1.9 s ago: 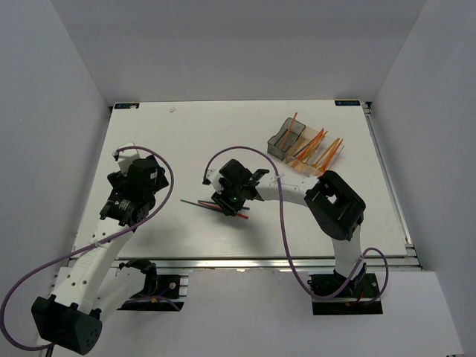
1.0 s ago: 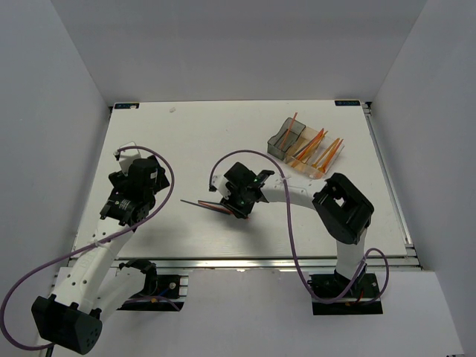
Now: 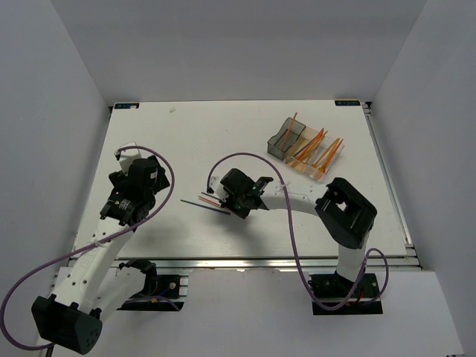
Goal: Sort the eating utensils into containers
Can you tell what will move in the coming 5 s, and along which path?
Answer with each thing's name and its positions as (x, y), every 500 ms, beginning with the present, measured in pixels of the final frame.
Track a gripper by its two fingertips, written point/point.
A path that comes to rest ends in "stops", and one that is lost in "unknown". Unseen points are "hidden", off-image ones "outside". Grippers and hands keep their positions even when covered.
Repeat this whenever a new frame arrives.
orange chopstick: (222, 207) (269, 145) (287, 130) (291, 139) stops
robot's right gripper: (236, 213)/(236, 213) (242, 171)/(242, 171) (285, 113)/(285, 113) (286, 134)/(286, 134) (283, 135)/(286, 137) (279, 135)/(287, 138) (292, 134)/(305, 141) (304, 138)/(316, 145) (302, 133)/(313, 140) (301, 131)/(311, 137) (300, 129)/(310, 135)

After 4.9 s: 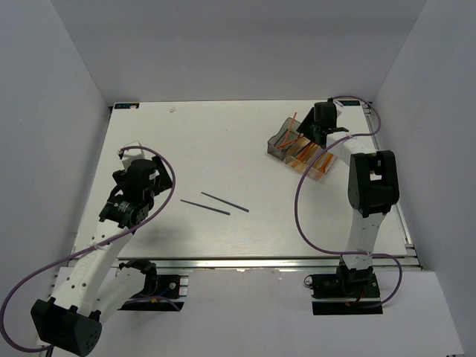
robot's right gripper: (301, 129)/(311, 135) (300, 131)/(310, 137) (301, 137)/(306, 141) (302, 137)/(305, 138) (303, 134)/(306, 136) (302, 134)/(307, 138) (306, 139)/(309, 141) (309, 135)/(312, 137) (308, 132)/(310, 134) stops

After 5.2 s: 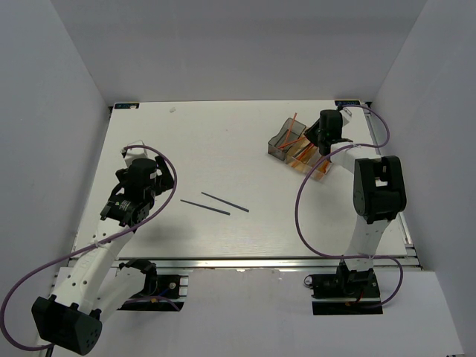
robot's left gripper: (142, 184)/(167, 175) (142, 184)/(167, 175) (142, 184)/(167, 175) (142, 184)/(167, 175) (142, 184)/(167, 175) (142, 184)/(167, 175) (142, 184)/(167, 175) (142, 184)/(167, 175) (130, 185)/(154, 173) stops
robot's right gripper: (308, 131)/(311, 134) (308, 133)/(311, 135) (307, 135)/(310, 138) (309, 134)/(310, 134) (310, 131)/(310, 131) (307, 126)/(307, 126) (300, 123)/(302, 124) (295, 114)/(305, 120) (223, 169)/(228, 165) (227, 208)/(230, 203) (230, 206)/(233, 202)

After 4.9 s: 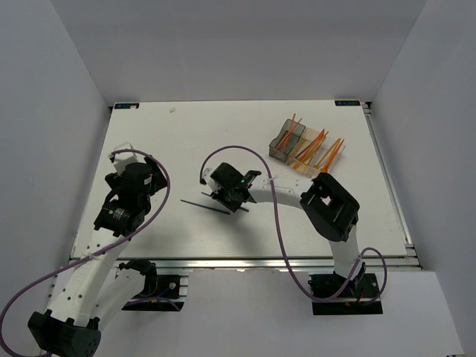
dark blue chopstick: (225, 202) (225, 201) (254, 144) hidden (293, 138) stops
dark blue chopstick: (205, 207) (205, 207) (205, 207) (205, 207) (205, 207) (205, 207) (206, 206) (207, 205) (213, 198) (246, 162) (287, 125)
robot's right gripper: (230, 207)/(232, 202) (231, 202)/(231, 202) (263, 144)/(263, 144) (289, 131)/(289, 131) (287, 130)/(293, 133) (271, 128)/(281, 129) (223, 195)/(229, 187) (214, 208)/(216, 203) (213, 209)/(213, 209) (266, 142)/(266, 142) (286, 131)/(286, 131)

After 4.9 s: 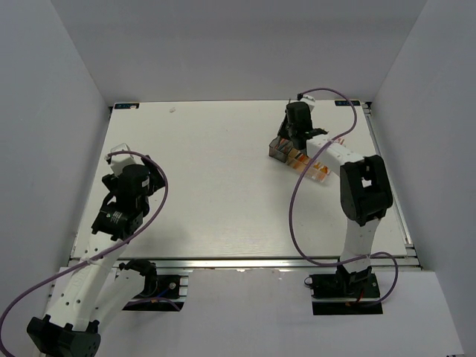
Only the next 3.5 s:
dark blue chopstick: (287, 125) hidden hidden (285, 135) stops
robot's left gripper: (129, 184)/(154, 172) (130, 184)/(155, 173) (130, 184)/(155, 173) (127, 185)/(152, 172) (107, 191)/(132, 175) stops
robot's right gripper: (284, 129)/(284, 129) (288, 131)/(288, 131) (285, 130)/(291, 132) (284, 125)/(307, 129) (313, 181)/(338, 182) (330, 188)/(357, 190) (338, 189)/(365, 192) (333, 193)/(359, 195)

